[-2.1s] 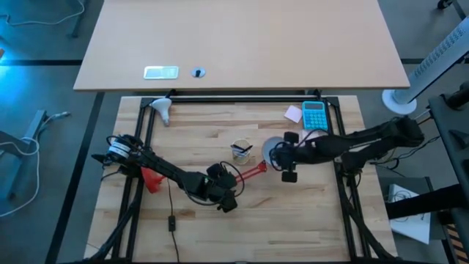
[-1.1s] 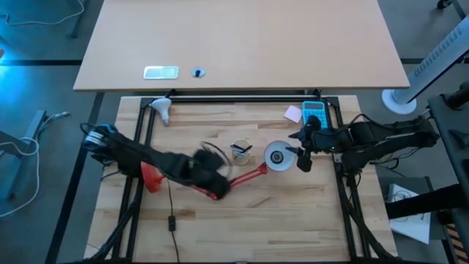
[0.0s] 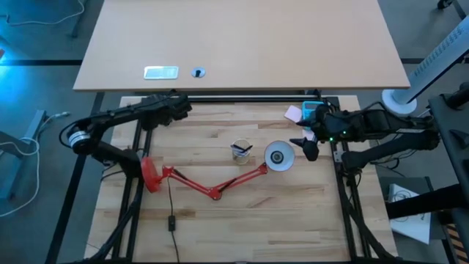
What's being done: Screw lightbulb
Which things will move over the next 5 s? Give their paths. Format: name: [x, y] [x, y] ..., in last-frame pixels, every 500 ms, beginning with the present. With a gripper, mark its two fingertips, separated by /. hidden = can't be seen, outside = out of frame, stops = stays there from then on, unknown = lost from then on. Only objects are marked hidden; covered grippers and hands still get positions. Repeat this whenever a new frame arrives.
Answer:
white light bulb: hidden [162, 109] [162, 109] hidden [222, 107] [244, 121] [272, 138] [289, 147] [290, 147] [289, 149] [287, 153]
robot's left gripper: [157, 120]/[170, 116] [158, 118]/[171, 116] [161, 117]/[173, 116] [171, 115]/[177, 115] [214, 110]/[219, 112] [257, 133]/[263, 137] [287, 148]/[293, 154] [287, 145]/[292, 151] [288, 145]/[292, 151] [287, 149]/[291, 157] [283, 149]/[287, 163]
robot's right gripper: [291, 140]/[297, 124] [292, 140]/[299, 126] [290, 139]/[298, 126] [287, 137]/[295, 122] [296, 128]/[304, 112] [283, 136]/[286, 119] [290, 140]/[293, 123] [292, 150]/[296, 133] [288, 153]/[293, 138] [285, 160]/[289, 143] [280, 165]/[284, 148]

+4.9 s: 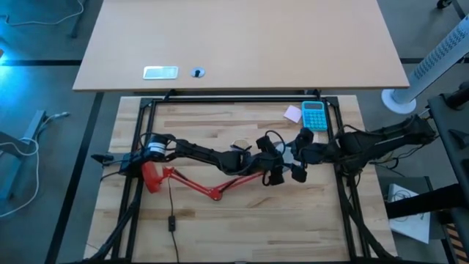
robot's left gripper: [283, 149]/[288, 161] [285, 143]/[290, 157] [285, 140]/[290, 154] [280, 144]/[283, 158] [268, 147]/[270, 162] [270, 143]/[275, 158] [272, 143]/[277, 158] [272, 143]/[277, 158] [266, 142]/[272, 157] [267, 164]/[270, 171] [269, 164]/[269, 164]
robot's right gripper: [281, 164]/[284, 147] [280, 164]/[283, 147] [279, 164]/[282, 147] [276, 168]/[278, 150] [275, 168]/[277, 151] [274, 167]/[277, 150] [281, 163]/[283, 146] [297, 152]/[305, 139] [301, 146]/[304, 143] [300, 143]/[300, 143] [294, 140]/[294, 140]

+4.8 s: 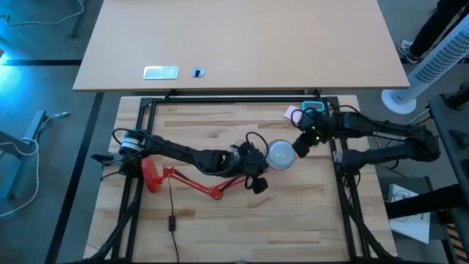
white light bulb: [281, 153] [282, 153] [282, 152] [282, 153] [281, 154] [281, 153] [281, 152] [282, 150] [281, 151] [281, 149] [278, 144]
robot's left gripper: [268, 165]/[268, 165] [270, 161]/[270, 161] [271, 162]/[271, 162] [270, 152]/[270, 152] [266, 146]/[266, 146] [266, 166]/[266, 166] [271, 159]/[271, 159] [265, 146]/[265, 146] [272, 164]/[272, 164] [274, 155]/[274, 155] [265, 155]/[265, 155]
robot's right gripper: [296, 140]/[296, 140] [292, 141]/[292, 141] [293, 144]/[293, 144] [293, 147]/[293, 147] [299, 154]/[299, 154] [292, 145]/[292, 145] [292, 148]/[292, 148] [296, 155]/[296, 155] [296, 146]/[296, 146] [293, 149]/[293, 149] [294, 143]/[294, 143]

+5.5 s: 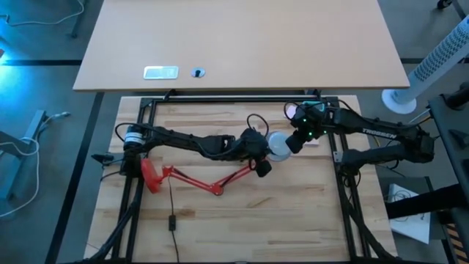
robot's left gripper: [271, 150]/[271, 150] [264, 145]/[264, 145] [272, 150]/[272, 150] [269, 139]/[269, 139] [268, 151]/[268, 151] [270, 139]/[270, 139] [267, 146]/[267, 146] [272, 147]/[272, 147] [263, 139]/[263, 139] [270, 148]/[270, 148] [269, 139]/[269, 139]
robot's right gripper: [290, 139]/[290, 139] [297, 144]/[297, 144] [291, 135]/[291, 135] [294, 146]/[294, 146] [294, 135]/[294, 135] [295, 142]/[295, 142] [299, 136]/[299, 136] [293, 138]/[293, 138] [299, 142]/[299, 142] [290, 128]/[290, 128] [291, 139]/[291, 139]

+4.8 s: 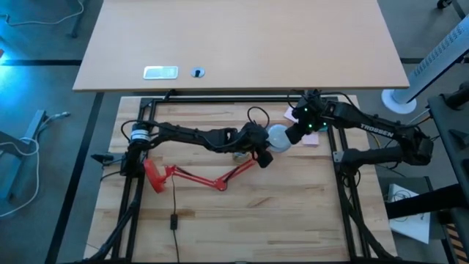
robot's left gripper: [271, 143]/[271, 143] [264, 140]/[264, 140] [267, 141]/[267, 141] [259, 130]/[259, 130] [266, 145]/[266, 145] [262, 133]/[262, 133] [271, 145]/[271, 145] [270, 144]/[270, 144] [257, 141]/[257, 141] [252, 143]/[252, 143] [236, 135]/[236, 135]
robot's right gripper: [289, 132]/[289, 132] [296, 137]/[296, 137] [289, 132]/[289, 132] [295, 135]/[295, 135] [292, 128]/[292, 128] [291, 142]/[291, 142] [292, 119]/[292, 119] [286, 124]/[286, 124] [301, 129]/[301, 129] [304, 121]/[304, 121] [295, 108]/[295, 108]

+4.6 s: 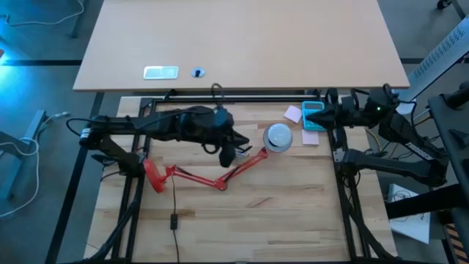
robot's left gripper: [249, 140]/[249, 140] [233, 133]/[233, 133] [220, 136]/[220, 136] [235, 118]/[235, 118] [250, 133]/[250, 133] [260, 146]/[260, 146] [274, 150]/[274, 150] [271, 144]/[271, 144] [267, 135]/[267, 135] stops
robot's right gripper: [303, 116]/[303, 116] [292, 108]/[292, 108] [293, 107]/[293, 107] [311, 117]/[312, 117] [306, 117]/[306, 117] [294, 111]/[294, 111] [292, 122]/[292, 122] [287, 126]/[287, 126] [289, 137]/[289, 137] [290, 127]/[290, 127] [286, 130]/[286, 130]

